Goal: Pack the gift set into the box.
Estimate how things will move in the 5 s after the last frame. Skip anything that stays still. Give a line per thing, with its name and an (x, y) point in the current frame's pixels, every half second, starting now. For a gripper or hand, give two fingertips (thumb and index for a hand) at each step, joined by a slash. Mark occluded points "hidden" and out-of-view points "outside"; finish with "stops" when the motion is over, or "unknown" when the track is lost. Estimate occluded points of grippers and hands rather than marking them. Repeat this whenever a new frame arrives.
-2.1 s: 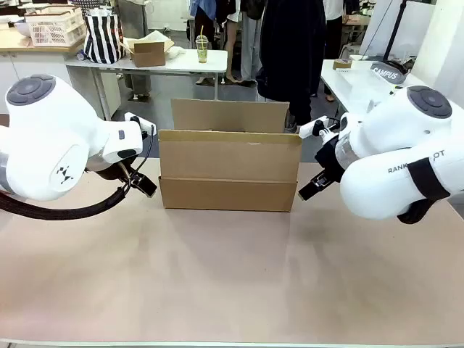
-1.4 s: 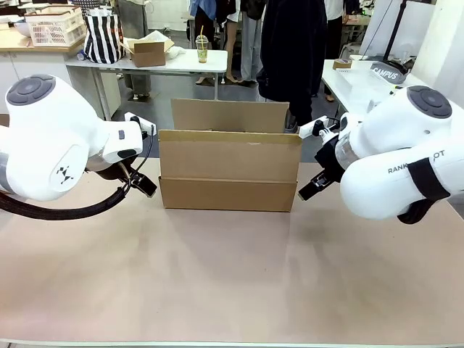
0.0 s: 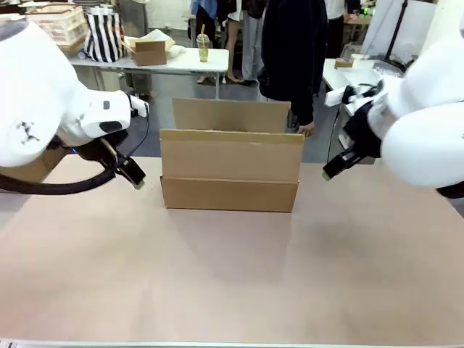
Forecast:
hand on the left: (299, 133)/(304, 136) (298, 134)/(304, 137) (298, 133)/(304, 137) (299, 133)/(305, 137) (306, 127)/(310, 131) (341, 93)/(339, 99) (348, 89)/(347, 95) (356, 84)/(356, 90) (363, 80)/(364, 86) (371, 76)/(373, 81) (377, 70)/(380, 75)
robot's left gripper: (137, 186)/(110, 168) (130, 169)/(101, 151) (152, 138)/(136, 133) (103, 95)/(104, 124) (107, 96)/(108, 123) (150, 73)/(132, 99) (227, 70)/(189, 80) (227, 70)/(189, 80) (226, 73)/(188, 81) (220, 73)/(181, 79) (218, 113)/(183, 109)
robot's right gripper: (352, 160)/(325, 175) (363, 149)/(334, 165) (353, 137)/(328, 130) (375, 114)/(375, 77) (370, 124)/(360, 94) stops

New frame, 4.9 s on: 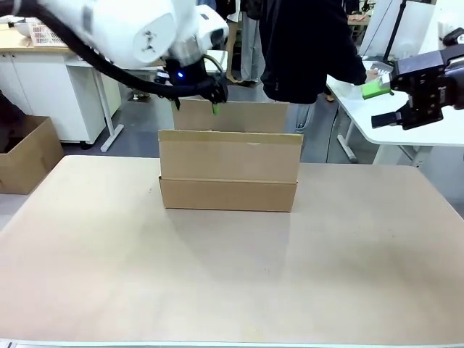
hand on the left: (377, 72)/(380, 78) (360, 86)/(361, 92) (319, 124)/(321, 129) (291, 131)/(297, 134) (292, 126)/(295, 130) (310, 118)/(308, 124) (330, 108)/(325, 116) (353, 92)/(352, 98) (372, 78)/(374, 83) outside outside
hand on the right: outside outside outside (358, 64)/(365, 65) (381, 68)/(388, 69) (368, 60)/(375, 61) (358, 54)/(365, 54) outside outside outside outside
robot's left gripper: (216, 106)/(180, 103) (223, 115)/(188, 111) (222, 122)/(190, 118) (225, 132)/(194, 126) (215, 144)/(186, 133) (216, 154)/(188, 143) (213, 160)/(185, 148) (199, 157)/(172, 142) (197, 147)/(170, 130) (190, 131)/(162, 113) (176, 116)/(146, 99)

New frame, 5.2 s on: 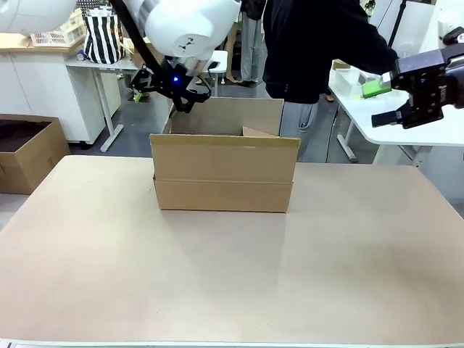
hand on the left: outside (386, 50)/(384, 59) (366, 66)/(363, 74) (342, 86)/(338, 93) (336, 91)/(331, 98) (321, 106)/(317, 112) (299, 120)/(303, 124) (302, 120)/(307, 123) (304, 120)/(309, 123) (300, 123)/(305, 125) (294, 127)/(300, 130)
hand on the right: outside outside outside (358, 82)/(364, 83) (362, 77)/(369, 78) (378, 53)/(384, 56) outside outside outside outside outside
robot's left gripper: (170, 116)/(139, 101) (155, 122)/(122, 111) (151, 135)/(118, 129) (144, 143)/(112, 144) stops
robot's right gripper: (372, 122)/(363, 92) (372, 122)/(364, 92) (372, 122)/(364, 92) (372, 122)/(364, 92) (372, 122)/(364, 92) (365, 121)/(353, 93) (294, 107)/(261, 100) (294, 107)/(261, 100) (293, 105)/(259, 102) (269, 107)/(233, 100) (268, 111)/(232, 105)

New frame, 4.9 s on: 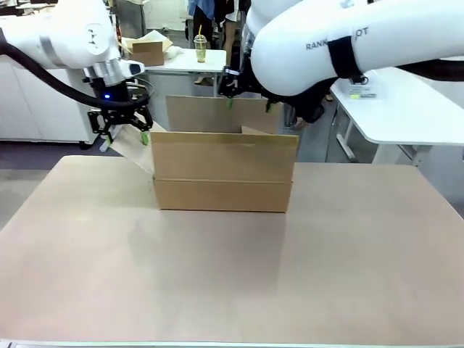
brown cardboard box: (220, 157) (220, 157) (220, 157) (220, 157) (220, 157) (222, 157) (225, 157) (228, 157) stops
white plastic basket with gift set: (364, 85) (364, 85) (364, 85) (364, 85) hidden hidden hidden (300, 106) (294, 110) (292, 110) (283, 110)
hand on the left: (295, 127)/(300, 130) (292, 127)/(298, 130) (280, 131)/(284, 134) (291, 123)/(297, 126) outside outside outside outside outside outside outside
robot's right gripper: (268, 110)/(232, 105) (271, 116)/(238, 112) (266, 125)/(235, 127) (270, 131)/(239, 136) (276, 144)/(246, 150) (278, 145)/(248, 151) (280, 146)/(250, 152) (281, 150)/(252, 156) (285, 153)/(255, 159) (282, 156)/(252, 162) (281, 158)/(251, 163)

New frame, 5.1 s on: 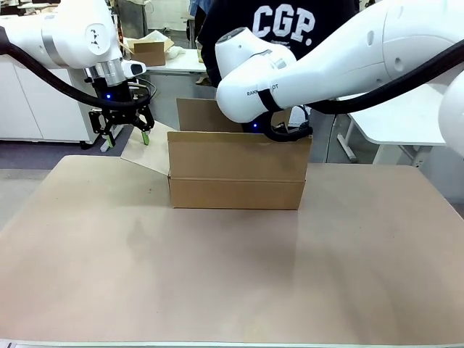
white plastic basket with gift set: (281, 110) (270, 106) (263, 99) (258, 89) (253, 79) (246, 70) (250, 71) (253, 73) (254, 69) (253, 61) (252, 53)
hand on the left: outside (226, 91)/(222, 99) (224, 90)/(220, 97) (216, 82)/(213, 90) (209, 69)/(206, 79) (203, 56)/(199, 66) (206, 57)/(202, 68) (208, 58)/(205, 70) (208, 54)/(204, 66) (205, 46)/(202, 58) (200, 36)/(196, 50)
hand on the right: outside outside (303, 89)/(308, 95) (294, 76)/(301, 80) (288, 65)/(296, 71) (286, 57)/(296, 67) (289, 58)/(299, 68) (292, 59)/(301, 69) (294, 54)/(303, 65) (296, 46)/(304, 56) (299, 37)/(308, 48)
robot's right gripper: (282, 157)/(252, 163) (296, 144)/(266, 151) (307, 128)/(275, 135) (330, 121)/(295, 125) (341, 133)/(306, 132) (342, 136)/(309, 133) (357, 146)/(328, 134) (350, 163)/(325, 147) stops

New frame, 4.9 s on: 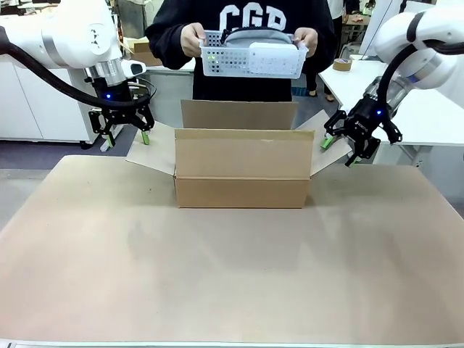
white plastic basket with gift set: (252, 54) (250, 63) (246, 94) (243, 120) hidden hidden hidden hidden hidden hidden hidden
hand on the left: (203, 39)/(199, 52) (194, 44)/(190, 58) (192, 75)/(188, 86) (193, 108)/(188, 115) (195, 128)/(189, 133) (197, 140)/(191, 146) (194, 142)/(189, 147) (183, 128)/(181, 133) outside outside outside
hand on the right: (297, 39)/(305, 49) (302, 45)/(311, 57) (296, 78)/(305, 86) (290, 109)/(297, 116) (286, 129)/(292, 135) (283, 141)/(290, 147) (285, 143)/(291, 149) (294, 129)/(298, 134) outside outside outside

